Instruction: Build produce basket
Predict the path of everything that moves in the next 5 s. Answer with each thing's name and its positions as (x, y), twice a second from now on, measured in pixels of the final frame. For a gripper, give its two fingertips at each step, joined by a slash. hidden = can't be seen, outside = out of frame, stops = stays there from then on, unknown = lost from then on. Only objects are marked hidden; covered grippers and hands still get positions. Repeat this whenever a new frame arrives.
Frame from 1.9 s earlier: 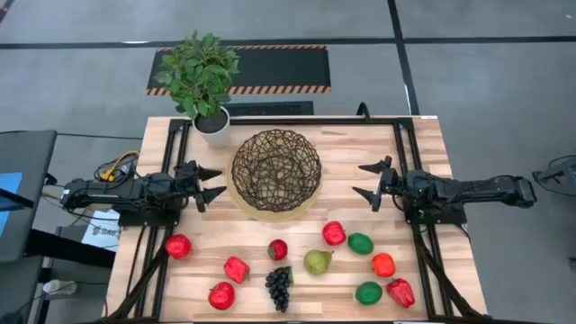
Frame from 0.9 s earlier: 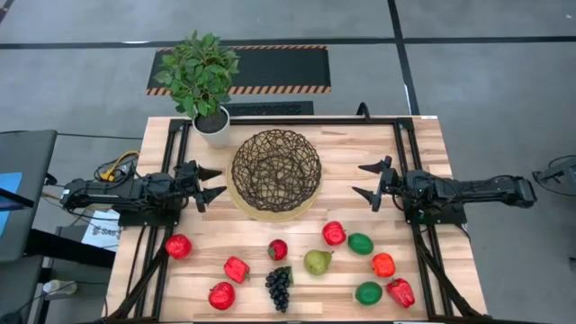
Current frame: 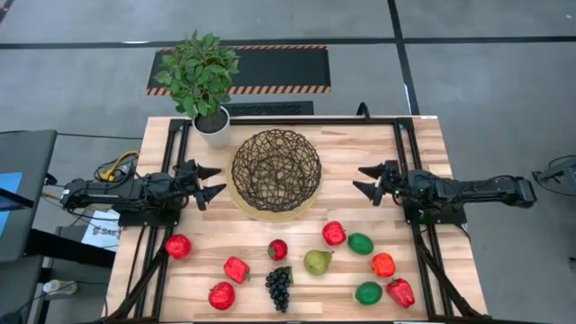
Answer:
robot's left gripper: (222, 172)/(227, 185) (215, 161)/(223, 172) (218, 164)/(225, 175) (221, 167)/(218, 179) (222, 193)/(221, 206) (188, 230)/(194, 245) (180, 225)/(195, 238) (167, 237)/(184, 249) (169, 240)/(183, 253) stops

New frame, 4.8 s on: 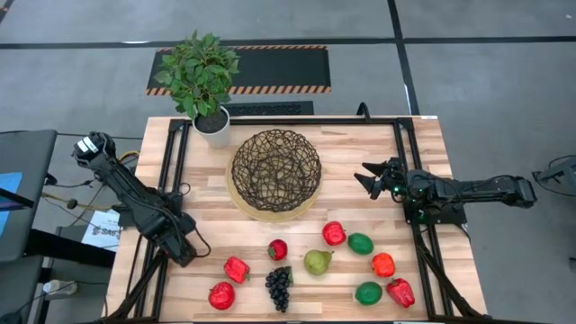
red pomegranate: hidden (204, 245) (220, 235) (219, 231) (201, 248) (221, 220) (240, 192) (254, 167) (261, 152) (273, 157) (272, 161)
robot's left gripper: (170, 243)/(182, 255) (184, 241)/(194, 252) (217, 225)/(222, 236) (217, 223)/(207, 240) (199, 247)/(178, 265) (224, 219)/(218, 239) (236, 183)/(242, 201) (246, 157)/(254, 173) (253, 147)/(260, 162) (267, 152)/(271, 167) (267, 147)/(270, 164)

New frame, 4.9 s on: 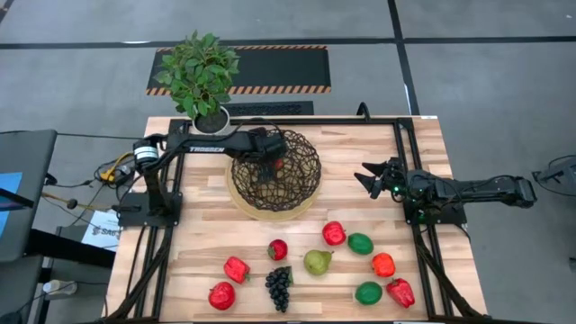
green lime: (360, 244) (360, 244) (360, 244) (360, 244) (360, 244) hidden hidden (342, 227) (322, 210) (317, 201) (310, 203)
robot's left gripper: (265, 148)/(268, 164) (273, 146)/(276, 166) (279, 155)/(279, 178) (256, 187)/(255, 212) (248, 209)/(248, 233) (250, 216)/(250, 240) (251, 215)/(251, 239) (262, 224)/(254, 250) (269, 212)/(259, 239) (286, 191)/(281, 215) (306, 194)/(301, 219)
robot's right gripper: (354, 173)/(363, 164) (354, 174)/(363, 165) (353, 174)/(361, 162) (348, 214)/(357, 195) (362, 248)/(374, 228) (356, 249)/(365, 228) (355, 247)/(363, 232) (333, 239)/(339, 223) (318, 224)/(318, 202) (313, 213)/(314, 191) (306, 219)/(307, 197)

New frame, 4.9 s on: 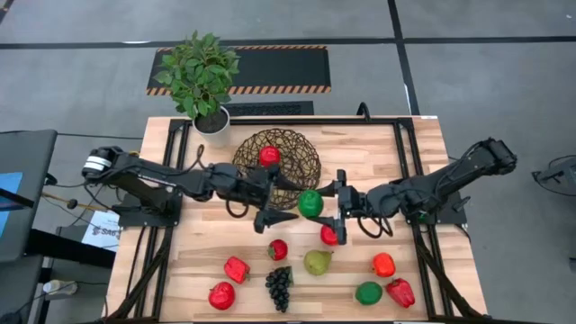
green lime: (311, 203) (309, 202) (308, 201) (307, 199) (307, 198) (307, 198) (307, 199) (303, 201) (258, 227) (199, 239) (209, 192)
robot's left gripper: (304, 191)/(299, 216) (306, 192)/(301, 218) (306, 189)/(303, 214) (306, 188)/(303, 212) (306, 188)/(304, 209) (306, 190)/(304, 209) (306, 189)/(304, 209) (305, 190)/(303, 209) (265, 223)/(244, 241) (218, 248)/(191, 262) (203, 134)/(182, 155)

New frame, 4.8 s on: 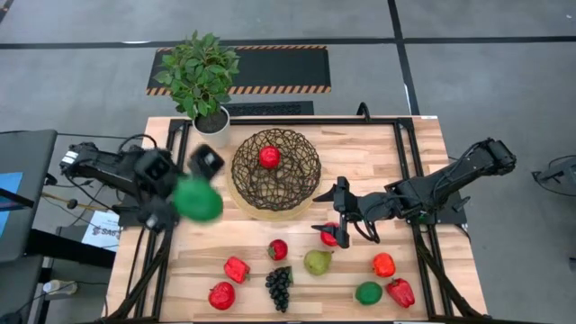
green lime: (197, 200) (228, 179) (259, 159) (277, 154) (289, 159) stops
red pomegranate: (331, 234) (331, 234) (331, 234) (331, 234) (331, 234) (331, 234) (331, 234) (331, 234) (331, 232) (331, 231) (327, 221)
robot's left gripper: (206, 178)/(183, 205) (213, 122)/(202, 141) (261, 138)/(270, 154) (276, 147)/(284, 161) (286, 153)/(294, 166) (283, 147)/(292, 163) (289, 150)/(296, 169) (279, 153)/(284, 178) (266, 156)/(272, 182) (269, 162)/(274, 189) (276, 164)/(280, 193)
robot's right gripper: (311, 227)/(313, 201) (311, 227)/(313, 201) (311, 226)/(313, 201) (309, 221)/(313, 196) (309, 220)/(313, 195) (309, 220)/(313, 195) (318, 220)/(325, 198) (326, 243)/(331, 221) (330, 246)/(335, 225) (328, 240)/(332, 223) (320, 220)/(324, 202)

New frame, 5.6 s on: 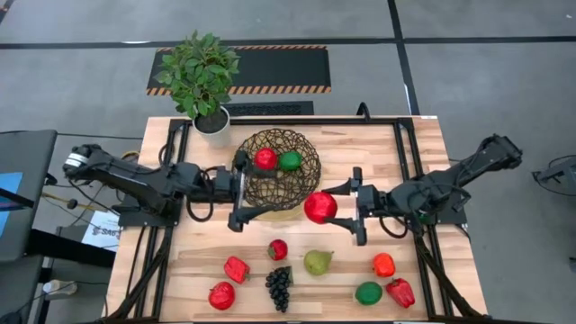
red pomegranate: (320, 208) (308, 202) (296, 195) (295, 197) (294, 200) (295, 203) (295, 204) (295, 204) (295, 202) stops
robot's left gripper: (277, 178)/(274, 207) (272, 180)/(267, 208) (275, 179)/(271, 206) (280, 181)/(277, 208) (290, 185)/(286, 212) (293, 189)/(288, 216) (294, 191)/(288, 216) (294, 191)/(289, 216) (295, 192)/(289, 217) (295, 191)/(291, 215) (272, 194)/(250, 211)
robot's right gripper: (323, 219)/(322, 194) (306, 209)/(308, 184) (300, 208)/(300, 183) (300, 210)/(299, 184) (299, 211)/(298, 186) (298, 212)/(296, 187) (298, 212)/(296, 187) (297, 212)/(296, 187) (299, 213)/(298, 186) (305, 212)/(305, 182) (323, 205)/(325, 176)

